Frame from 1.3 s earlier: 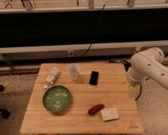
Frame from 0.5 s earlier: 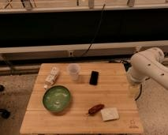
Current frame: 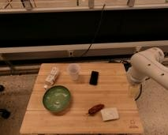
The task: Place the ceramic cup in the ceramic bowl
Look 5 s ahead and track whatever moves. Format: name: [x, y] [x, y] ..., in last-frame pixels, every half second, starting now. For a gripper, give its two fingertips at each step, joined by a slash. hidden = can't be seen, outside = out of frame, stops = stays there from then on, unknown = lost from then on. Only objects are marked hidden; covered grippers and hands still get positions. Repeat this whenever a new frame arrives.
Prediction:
robot's right gripper: [130, 96]/[125, 77] [128, 94]/[123, 75] [121, 86]/[115, 68] [114, 79]/[107, 62] [108, 75]/[100, 59] [103, 72]/[94, 57] [98, 71]/[88, 57] [94, 72]/[83, 59] [90, 74]/[78, 62] [87, 75]/[75, 64] [87, 78]/[74, 68]

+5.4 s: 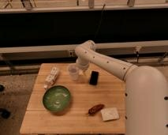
translucent white cup: [74, 72] [74, 72] [74, 72] [74, 72] [74, 72] [73, 71] [73, 70] [72, 69] [71, 69] [68, 72] [64, 78]
robot's right gripper: [86, 79]/[74, 69] [86, 78]/[73, 69] [85, 78]/[72, 70] [84, 77]/[72, 70] [80, 76]/[73, 72] [77, 75]/[76, 74] [77, 73]/[76, 72] [77, 73]/[76, 72] [77, 73]/[75, 73] [75, 76]/[74, 75] [71, 81]/[70, 81]

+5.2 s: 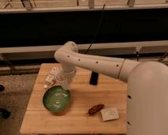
translucent white cup: [62, 81] [59, 85] [58, 85] [58, 85] stops
robot's right gripper: [70, 84]/[68, 83] [67, 87]/[66, 87] [66, 88]/[64, 88] [65, 89]/[64, 88] [66, 89]/[63, 88] [65, 89]/[63, 88] stops

